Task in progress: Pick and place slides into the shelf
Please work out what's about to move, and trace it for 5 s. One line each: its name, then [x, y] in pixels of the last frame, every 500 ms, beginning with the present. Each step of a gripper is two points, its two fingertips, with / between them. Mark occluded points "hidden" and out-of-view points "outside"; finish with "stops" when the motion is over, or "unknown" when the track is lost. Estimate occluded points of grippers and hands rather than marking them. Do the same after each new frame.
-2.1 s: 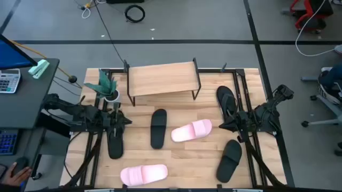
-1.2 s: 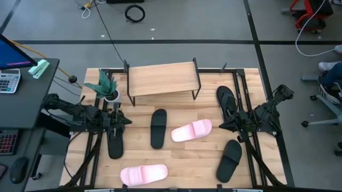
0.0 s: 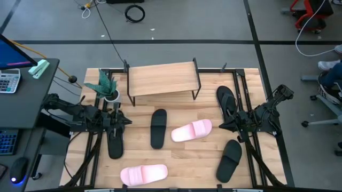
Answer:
robot's left gripper: [132, 122]/[132, 123] [132, 122]/[132, 123] [131, 121]/[131, 122] [128, 118]/[128, 119] [126, 116]/[126, 117] [122, 114]/[122, 114] [121, 113]/[121, 114] [122, 105]/[122, 107] [119, 103]/[119, 104] stops
robot's right gripper: [220, 127]/[219, 127] [220, 127]/[219, 127] [220, 127]/[219, 127] [220, 127]/[219, 127] [219, 127]/[219, 127] [235, 120]/[234, 119] [238, 116]/[237, 115] [211, 119]/[211, 114] [184, 135]/[185, 128] [190, 130]/[193, 125] [196, 127]/[200, 122]

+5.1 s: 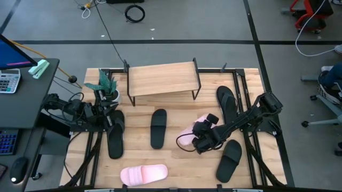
pink slide sandal: [197, 130] [197, 133] [195, 114] [193, 93] [193, 82] [192, 72] [190, 72] [183, 73] stops
robot's left gripper: [118, 102]/[118, 103] [117, 102]/[118, 103] [116, 102]/[117, 102] [113, 100]/[113, 100] stops
robot's right gripper: [198, 127]/[201, 122] [201, 124]/[201, 124] [195, 107]/[195, 107] [186, 69]/[186, 69] [186, 65]/[187, 64] [187, 66]/[188, 62] [184, 67]/[185, 62] [184, 67]/[184, 62] [186, 67]/[187, 63] [187, 66]/[188, 62] [190, 61]/[190, 60]

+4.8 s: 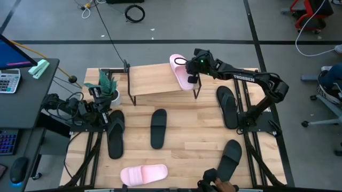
robot's left gripper: [111, 98]/[111, 99] [111, 98]/[111, 99] [111, 98]/[111, 99] [111, 98]/[111, 99] [121, 100]/[121, 103] [154, 119]/[154, 122] [160, 157]/[160, 158] [143, 174]/[144, 177] [141, 174]/[145, 178] stops
robot's right gripper: [186, 64]/[187, 62] [192, 63]/[192, 62] [191, 63]/[192, 59] [182, 82]/[182, 78] [180, 142]/[177, 138] [181, 141]/[180, 137] [183, 133]/[181, 129] [182, 130]/[180, 126] stops

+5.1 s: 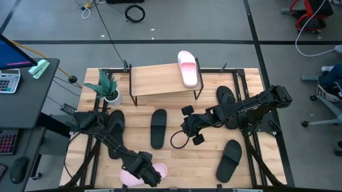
pink slide sandal: [143, 175] [143, 175] [143, 175] [143, 175] [143, 175] [143, 175] [143, 175] [143, 175] [142, 175] [137, 178] [135, 178]
robot's left gripper: [142, 174]/[146, 176] [140, 177]/[145, 178] [140, 179]/[142, 179] [145, 174]/[145, 175] [141, 176]/[144, 179] [136, 179]/[142, 182] [142, 178]/[147, 180] [138, 175]/[143, 176] [136, 176]/[141, 177] [133, 178]/[133, 179] [134, 176]/[134, 176]
robot's right gripper: [182, 130]/[181, 126] [182, 130]/[181, 126] [182, 130]/[181, 126] [182, 130]/[181, 126] [182, 130]/[181, 126] [182, 131]/[181, 127] [183, 132]/[181, 128] [183, 132]/[181, 129] [184, 133]/[182, 130] [189, 134]/[187, 130] [184, 134]/[182, 131]

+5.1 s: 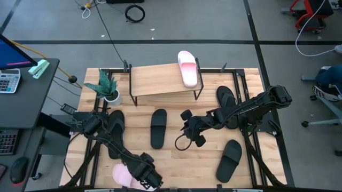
pink slide sandal: [135, 178] [134, 178] [134, 178] [133, 177] [133, 177] [133, 177] [133, 175] [160, 158] [168, 104] [170, 80] [172, 69]
robot's left gripper: [136, 174]/[136, 174] [133, 177]/[133, 177] [135, 177]/[135, 177] [131, 174]/[132, 174] [130, 173]/[135, 176] [124, 170]/[130, 172] [126, 169]/[127, 170] [160, 150]/[160, 150] [172, 94]/[172, 94] [173, 62]/[173, 62] [171, 59]/[171, 59]
robot's right gripper: [183, 134]/[181, 131] [183, 135]/[181, 131] [183, 134]/[181, 131] [182, 130]/[180, 126] [181, 129]/[179, 125] [181, 129]/[179, 125] [181, 129]/[179, 125] [195, 126]/[194, 123] [211, 123]/[211, 119] [212, 116]/[213, 113] [217, 115]/[218, 111]

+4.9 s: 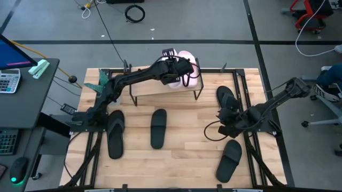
robot's left gripper: [172, 59]/[172, 60] [174, 60]/[174, 61] [176, 63]/[176, 65] [179, 64]/[180, 69] [179, 87]/[181, 92] [165, 136]/[166, 140] [157, 154]/[158, 158] [158, 156]/[159, 159] [161, 151]/[162, 153] [164, 145]/[165, 148] [164, 145]/[165, 148]
robot's right gripper: [217, 115]/[218, 111] [217, 115]/[218, 111] [217, 115]/[218, 111] [217, 115]/[218, 111] [217, 116]/[219, 113] [220, 140]/[220, 136] [217, 157]/[218, 154] [230, 164]/[231, 161] [227, 162]/[228, 158] [235, 163]/[235, 159] [238, 160]/[239, 155]

